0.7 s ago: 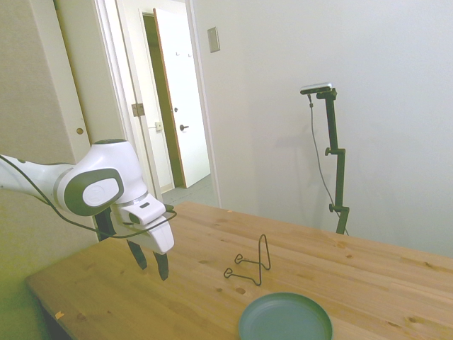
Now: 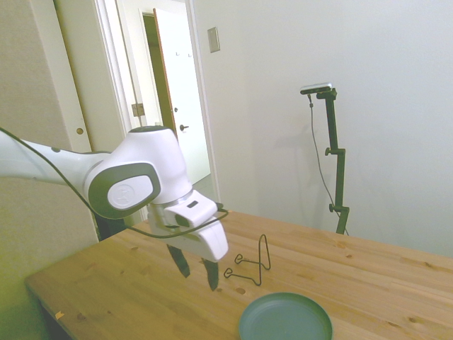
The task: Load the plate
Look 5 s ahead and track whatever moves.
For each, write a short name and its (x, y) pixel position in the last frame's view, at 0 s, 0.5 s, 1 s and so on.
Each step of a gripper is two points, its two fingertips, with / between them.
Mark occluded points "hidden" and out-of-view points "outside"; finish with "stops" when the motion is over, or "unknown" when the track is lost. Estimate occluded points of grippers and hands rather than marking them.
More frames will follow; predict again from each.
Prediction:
teal plate: (285, 328) (285, 328) (285, 328) (285, 328) (284, 328) (279, 327) (272, 310) (268, 275) (258, 216) (253, 208) (249, 212)
gripper: (219, 286)/(193, 274) (316, 335)/(277, 310) outside/(295, 335) outside/(287, 334) outside outside (311, 336)/(311, 336) (301, 273)/(301, 273) (271, 181)/(271, 181) (257, 168)/(257, 168) (252, 185)/(252, 185)

